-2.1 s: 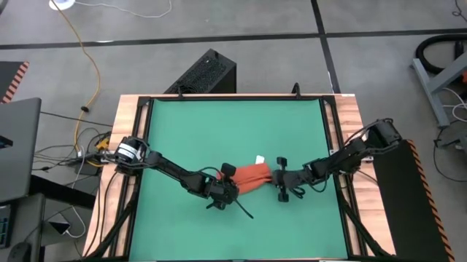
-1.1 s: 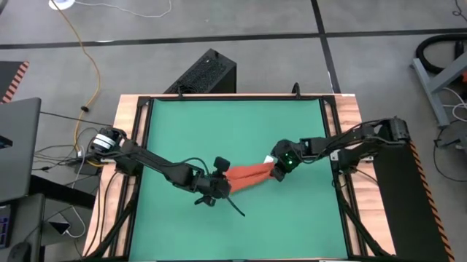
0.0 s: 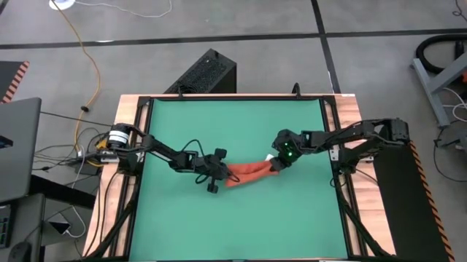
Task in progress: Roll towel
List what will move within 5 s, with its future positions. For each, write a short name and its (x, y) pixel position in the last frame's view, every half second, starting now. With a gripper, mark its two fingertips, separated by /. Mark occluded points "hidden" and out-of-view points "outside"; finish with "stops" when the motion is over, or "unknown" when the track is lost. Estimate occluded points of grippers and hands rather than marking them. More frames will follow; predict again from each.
robot's left gripper: (228, 177)/(228, 177) (226, 182)/(226, 182) (218, 175)/(218, 175) (232, 169)/(232, 169) (239, 172)/(239, 172) (237, 170)/(237, 170) (235, 170)/(235, 170) (232, 170)/(232, 170) stops
robot's right gripper: (269, 170)/(270, 170) (271, 167)/(271, 166) (271, 166)/(271, 166) (268, 169)/(269, 169) (268, 168)/(268, 167) (268, 168)/(269, 168) (267, 169)/(268, 167) (262, 162)/(264, 158) (259, 166)/(260, 160) (258, 169)/(259, 164) (257, 170)/(258, 166)

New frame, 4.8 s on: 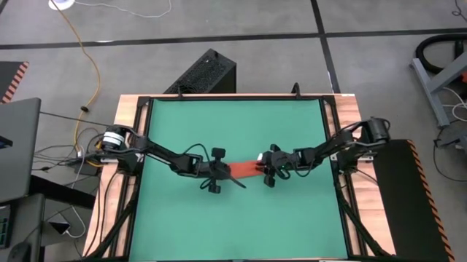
robot's left gripper: (231, 170)/(231, 170) (232, 171)/(232, 171) (231, 170)/(231, 170) (227, 169)/(227, 169) (228, 168)/(228, 168) (228, 168)/(228, 168) (227, 166)/(227, 166) (234, 164)/(234, 164) (234, 158)/(234, 158) stops
robot's right gripper: (257, 170)/(258, 165) (257, 170)/(258, 165) (255, 169)/(256, 165) (254, 168)/(254, 162) (256, 167)/(256, 162) (248, 170)/(248, 165) (253, 167)/(253, 162) (253, 168)/(254, 163) (252, 169)/(253, 164) (252, 167)/(253, 162) (243, 166)/(244, 162)

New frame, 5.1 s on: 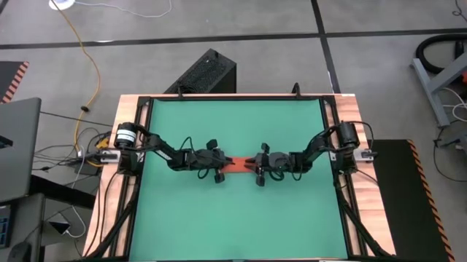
robot's left gripper: (232, 160)/(232, 160) (232, 159)/(232, 159) (232, 159)/(232, 159) (232, 157)/(232, 157) (235, 151)/(235, 151) (214, 151)/(214, 151) (190, 136)/(190, 136) (183, 141)/(183, 141) (185, 156)/(185, 156) (186, 156)/(186, 156) (176, 158)/(176, 158)
robot's right gripper: (245, 167)/(245, 162) (249, 167)/(250, 162) (252, 167)/(253, 161) (261, 165)/(262, 161) (259, 162)/(260, 158) (278, 150)/(278, 145) (314, 138)/(314, 131) (307, 146)/(307, 140) (292, 156)/(292, 151) (292, 151)/(292, 145) (292, 151)/(292, 145)

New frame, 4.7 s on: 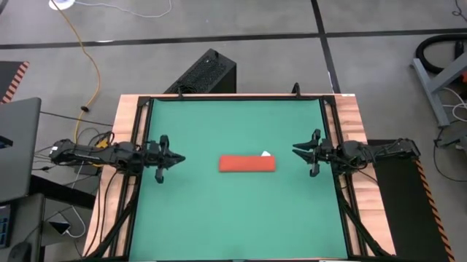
robot's left gripper: (185, 159)/(185, 159) (176, 163)/(176, 163) (175, 176)/(175, 176) (179, 178)/(179, 178) stops

